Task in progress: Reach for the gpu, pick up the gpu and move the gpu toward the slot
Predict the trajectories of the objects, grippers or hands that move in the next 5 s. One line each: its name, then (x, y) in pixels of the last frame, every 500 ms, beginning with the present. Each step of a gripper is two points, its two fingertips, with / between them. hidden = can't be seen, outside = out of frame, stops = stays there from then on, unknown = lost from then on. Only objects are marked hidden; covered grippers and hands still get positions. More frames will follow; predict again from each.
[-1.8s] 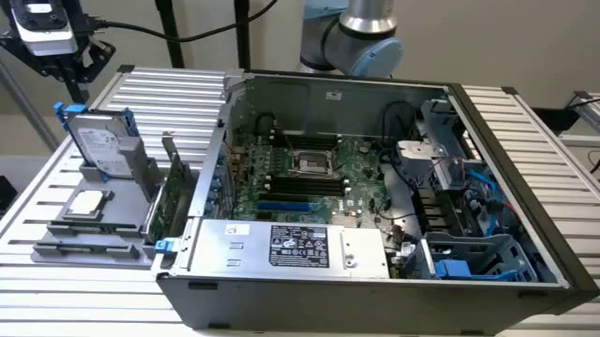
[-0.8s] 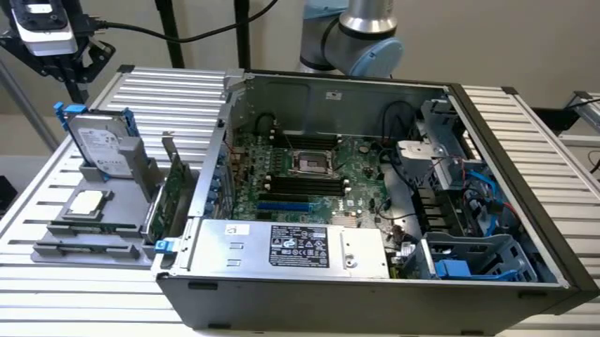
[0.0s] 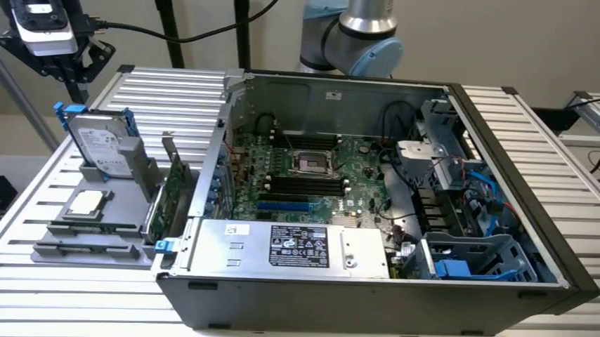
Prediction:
gripper: (78, 102)/(84, 101) (82, 105)/(88, 104) (90, 112)/(96, 111) (98, 119)/(105, 118) (107, 127)/(113, 125) (115, 135)/(121, 133) (123, 142)/(129, 140) (131, 150)/(137, 148) (139, 157)/(145, 155) stops

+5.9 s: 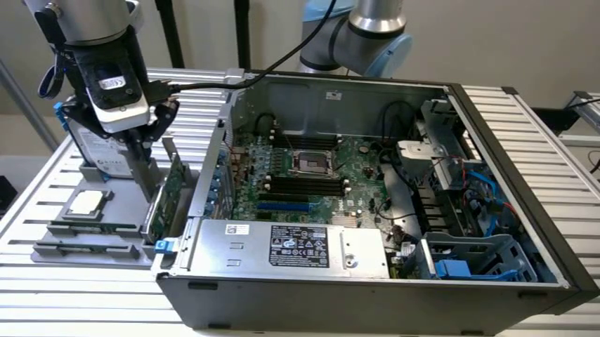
gripper: (140, 161)/(147, 159) (134, 160)/(152, 159) (130, 161)/(156, 160) (131, 166)/(157, 165) (131, 172)/(157, 170) (131, 177)/(157, 175) (134, 181)/(159, 179) (137, 184)/(162, 182) (139, 186)/(164, 185) (141, 189)/(165, 187) (142, 193)/(166, 191)

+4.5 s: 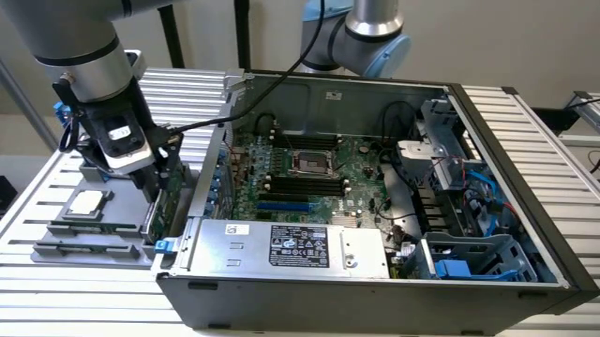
gripper: (141, 189)/(165, 187) (142, 193)/(166, 191) (144, 196)/(167, 194) (146, 198)/(169, 197) (147, 199)/(169, 197) (149, 200)/(168, 198) (152, 201)/(166, 199) (152, 201)/(166, 199) (152, 201)/(166, 199) (151, 200)/(165, 198) (150, 196)/(164, 194)

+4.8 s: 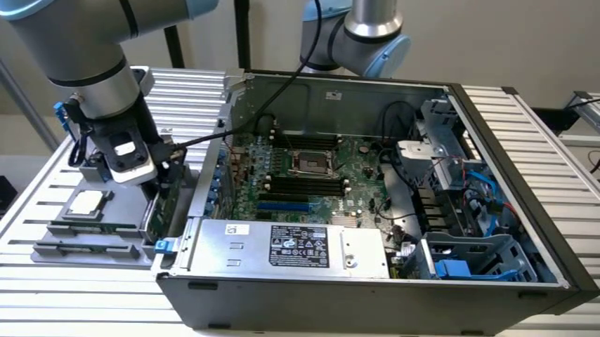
green graphics card: (164, 196) (161, 190) (157, 183) (154, 176) (151, 167) (148, 157) (145, 145) (144, 132) (149, 121) (160, 112) (176, 108)
gripper: (151, 198)/(165, 197) (148, 192)/(162, 191) (144, 185)/(159, 183) (142, 176)/(157, 174) (138, 165)/(154, 164) (134, 153)/(150, 152) (131, 140)/(147, 139) (129, 126)/(146, 127) (134, 114)/(152, 115) (146, 102)/(164, 104) (163, 97)/(181, 99)

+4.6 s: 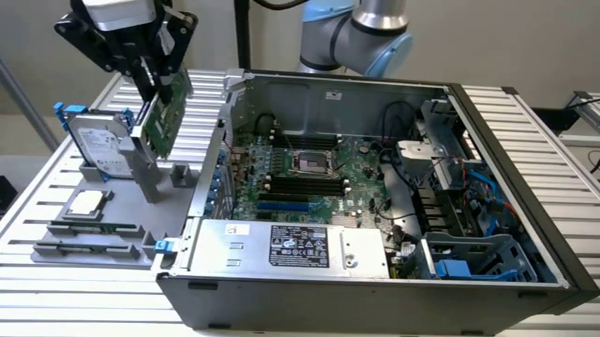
green graphics card: (162, 110) (180, 108) (197, 105) (213, 106) (229, 106) (245, 108) (261, 111) (278, 115) (296, 119) (313, 124) (326, 129)
gripper: (148, 100)/(166, 102) (167, 96)/(185, 98) (186, 92)/(203, 94) (204, 92)/(221, 93) (222, 93)/(239, 93) (241, 93)/(257, 95) (257, 95)/(273, 97) (274, 99)/(290, 101) (291, 103)/(306, 105) (308, 109)/(323, 110) (321, 113)/(336, 115)

